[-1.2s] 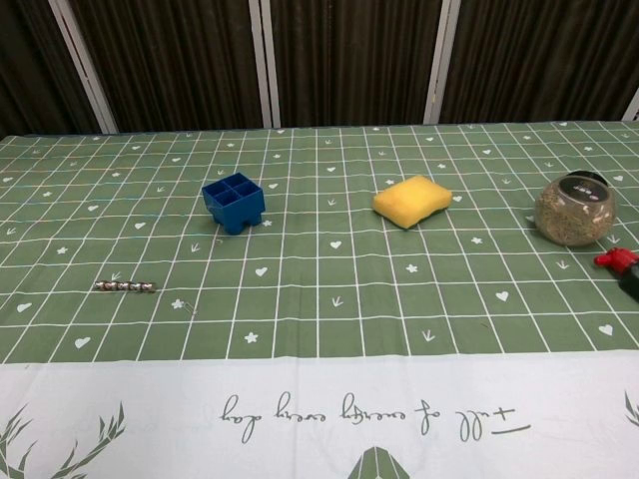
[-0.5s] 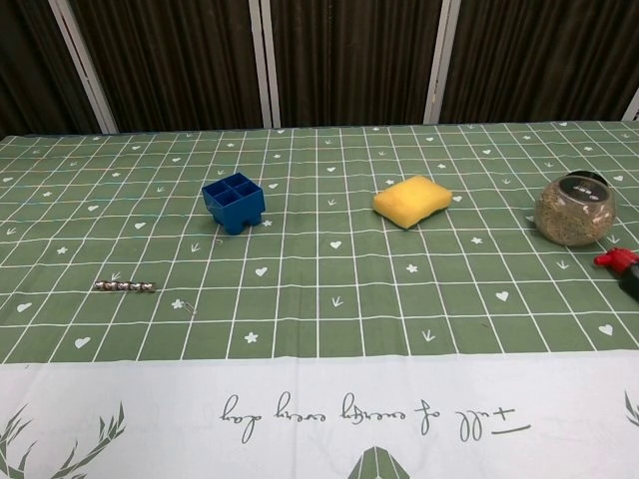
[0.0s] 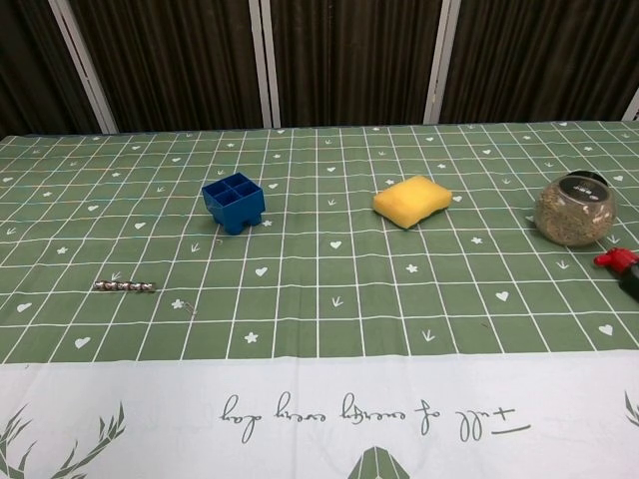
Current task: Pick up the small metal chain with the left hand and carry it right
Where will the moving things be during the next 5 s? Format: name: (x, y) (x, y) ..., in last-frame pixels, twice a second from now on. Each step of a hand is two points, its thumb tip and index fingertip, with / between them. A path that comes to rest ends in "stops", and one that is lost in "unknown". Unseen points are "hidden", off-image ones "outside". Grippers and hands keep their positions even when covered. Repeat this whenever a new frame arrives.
small metal bead chain: (126, 286) (126, 286) (126, 286) (126, 286) (128, 286) (130, 285) (131, 270) (134, 226) (134, 215) (132, 237) (140, 253)
five-fingered robot hand: outside outside (40, 275)/(44, 263) (83, 282)/(89, 267) (101, 287)/(104, 274) (105, 291)/(106, 279) (105, 277)/(105, 266) (105, 224)/(108, 213) (112, 203)/(118, 192) (125, 215)/(132, 206) (133, 231)/(140, 222)

